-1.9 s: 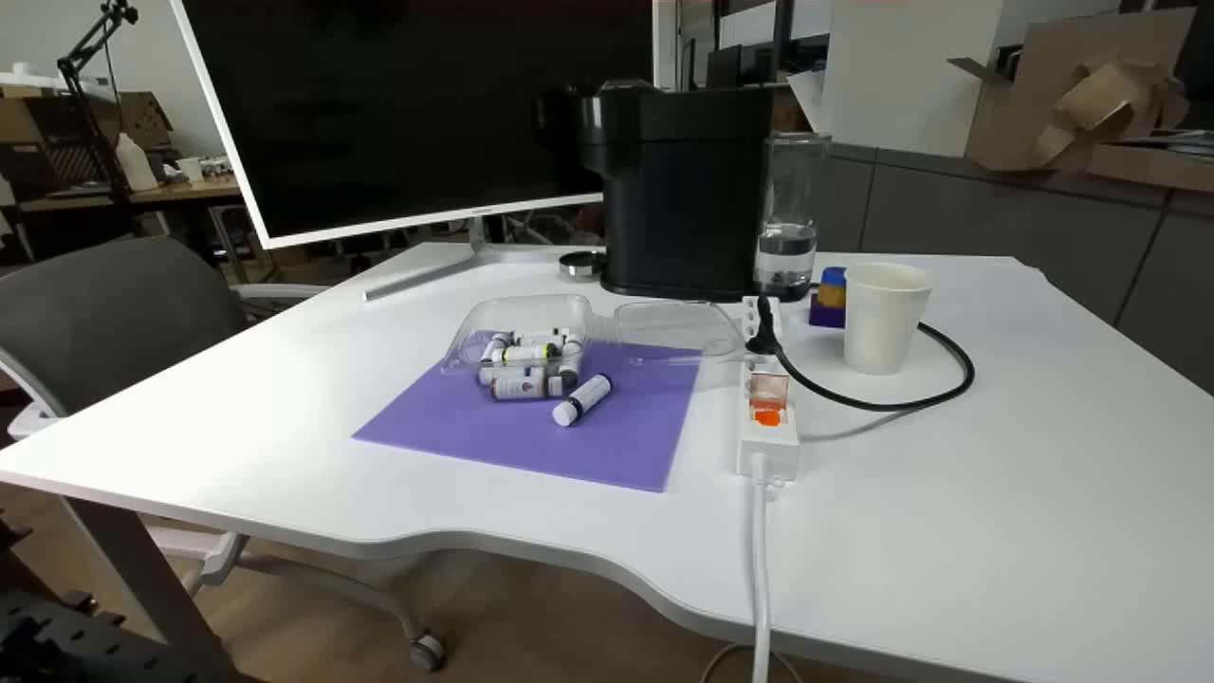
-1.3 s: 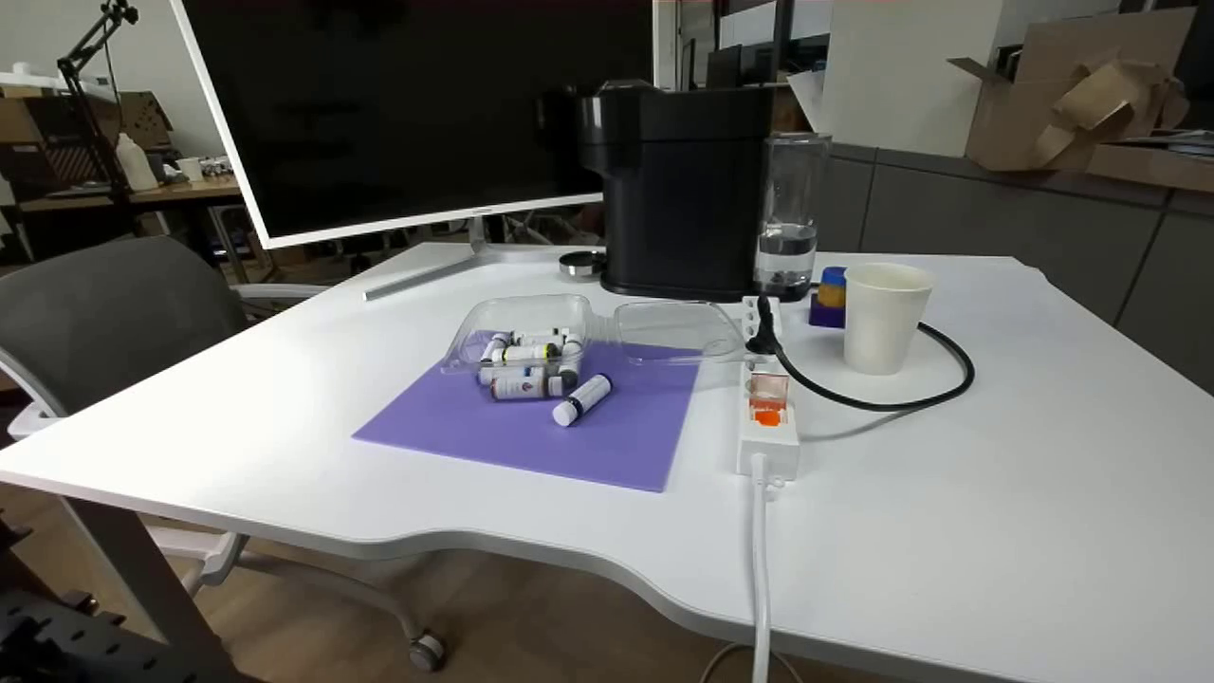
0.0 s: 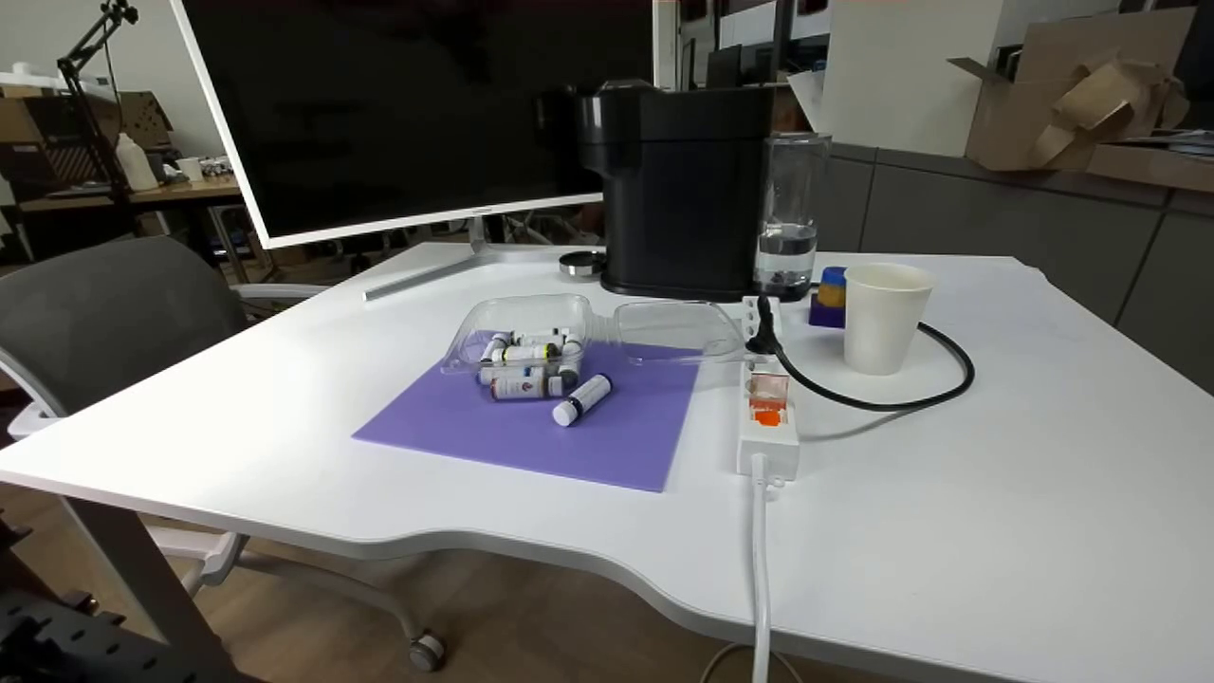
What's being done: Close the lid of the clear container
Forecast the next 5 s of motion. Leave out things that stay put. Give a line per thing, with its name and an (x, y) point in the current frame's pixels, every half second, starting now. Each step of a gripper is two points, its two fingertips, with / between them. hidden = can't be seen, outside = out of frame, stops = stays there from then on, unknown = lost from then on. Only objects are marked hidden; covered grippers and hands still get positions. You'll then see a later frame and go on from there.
clear plastic container lid: (675, 330) (675, 330) (675, 330) (675, 330) (675, 330) (675, 330) (675, 330) (675, 330) (674, 328) (668, 317) (662, 308)
black two-finger gripper: (721, 28)/(687, 23) (735, 83)/(697, 73) (749, 137)/(708, 122) (725, 239)/(703, 206) (705, 330)/(699, 281) (720, 355)/(712, 306) (719, 373)/(710, 322) (716, 380)/(700, 329) (712, 378)/(691, 329) (705, 357)/(677, 318) (690, 341)/(658, 309)

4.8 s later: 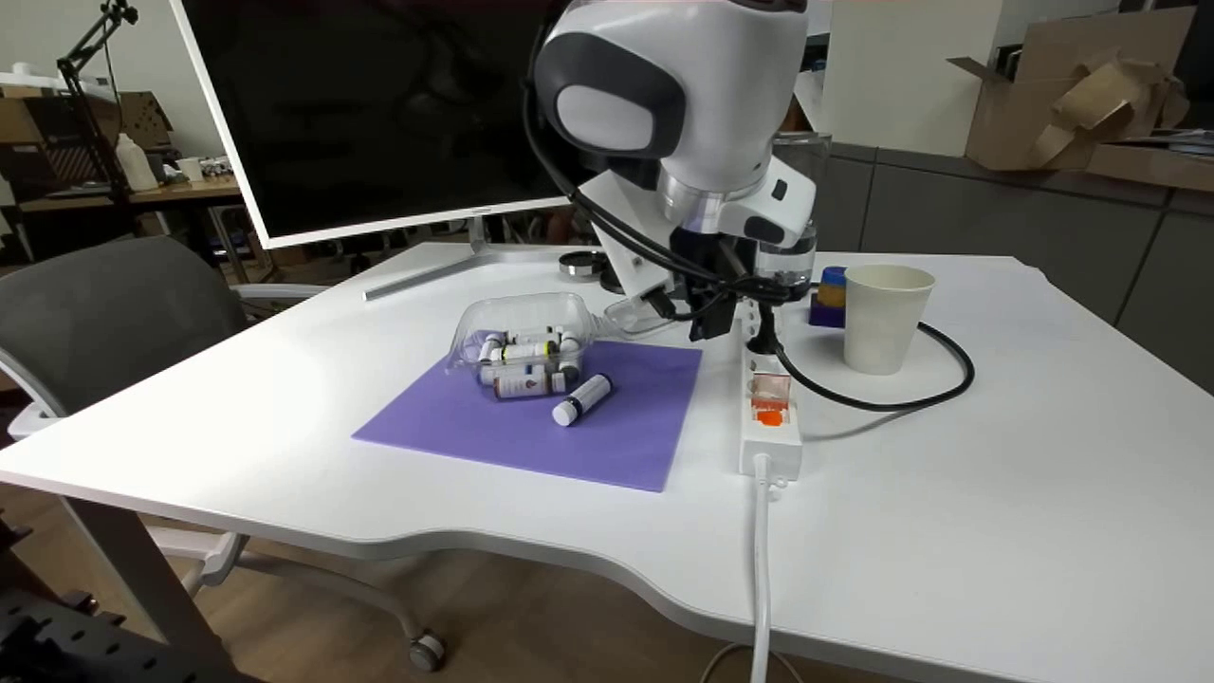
clear plastic container lid: (662, 307) (661, 309) (655, 303) (647, 292) (641, 286) (632, 281) (616, 272) (596, 267) (578, 266) (563, 267) (552, 275)
black two-finger gripper: (698, 340)/(666, 309) (678, 343)/(646, 309) (674, 331)/(631, 301) (683, 308)/(623, 287) (675, 300)/(611, 281) (660, 292)/(594, 275) (644, 266)/(563, 257) (614, 254)/(524, 248) (590, 256)/(498, 248) (567, 265)/(477, 257) (559, 262)/(472, 264)

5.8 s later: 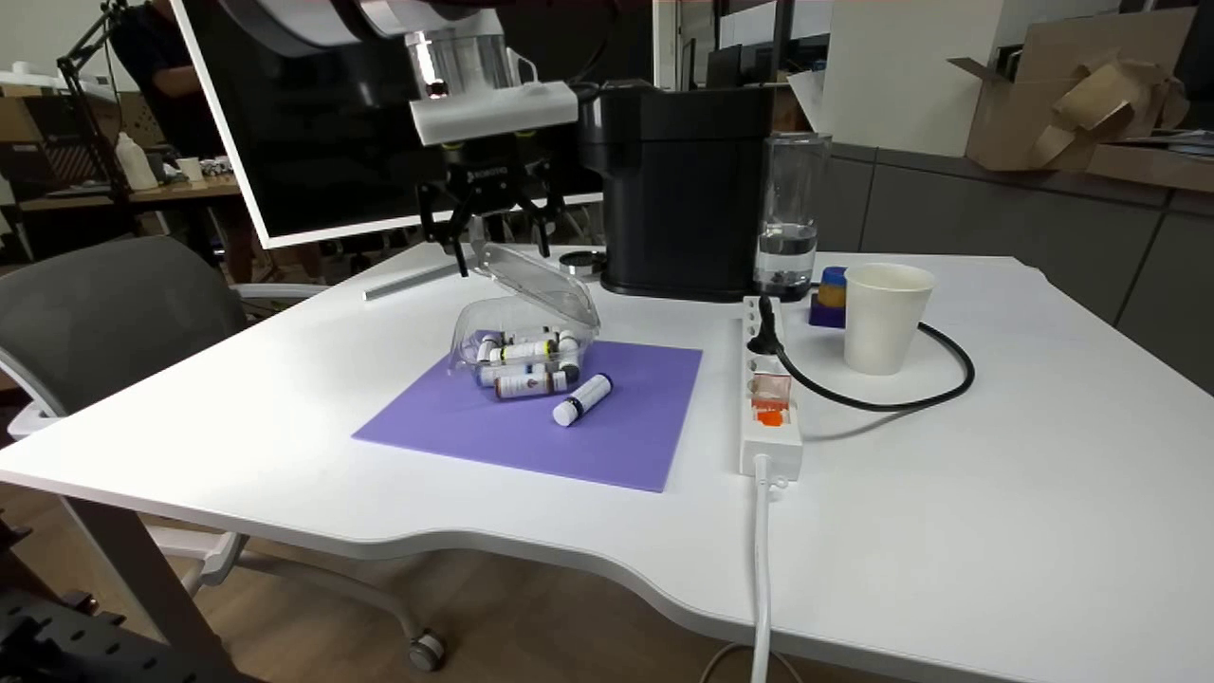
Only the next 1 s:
clear plastic container lid: (535, 286) (526, 312) (524, 321)
black two-finger gripper: (546, 256)/(465, 275) (538, 239)/(455, 258) (555, 218)/(470, 235)

